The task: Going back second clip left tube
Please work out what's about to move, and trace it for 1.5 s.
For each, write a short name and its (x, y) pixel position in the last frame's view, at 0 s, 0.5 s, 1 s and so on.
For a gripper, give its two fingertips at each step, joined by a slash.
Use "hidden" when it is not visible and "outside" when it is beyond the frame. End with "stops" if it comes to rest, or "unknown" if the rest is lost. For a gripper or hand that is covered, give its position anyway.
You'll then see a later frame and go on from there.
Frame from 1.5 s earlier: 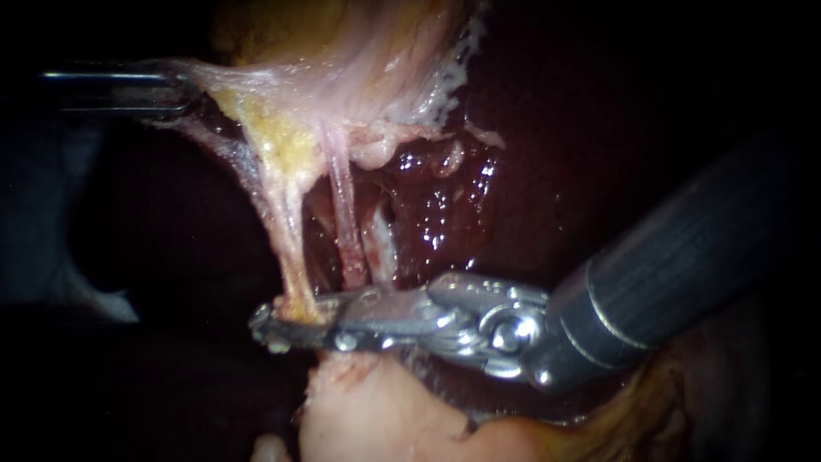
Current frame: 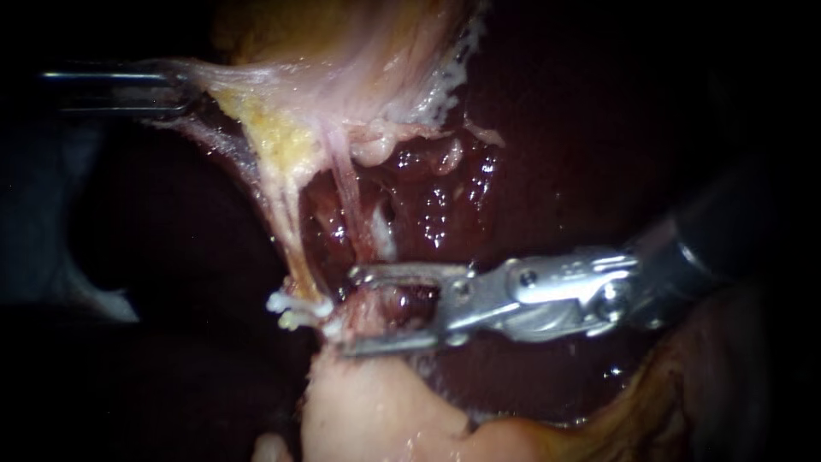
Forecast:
left gripper: (200, 87)/(196, 104) (200, 88)/(196, 104) (209, 91)/(205, 108) (223, 95)/(218, 113)
right gripper: (353, 273)/(341, 350) (448, 254)/(448, 338) (489, 228)/(486, 312) (491, 228)/(489, 312)

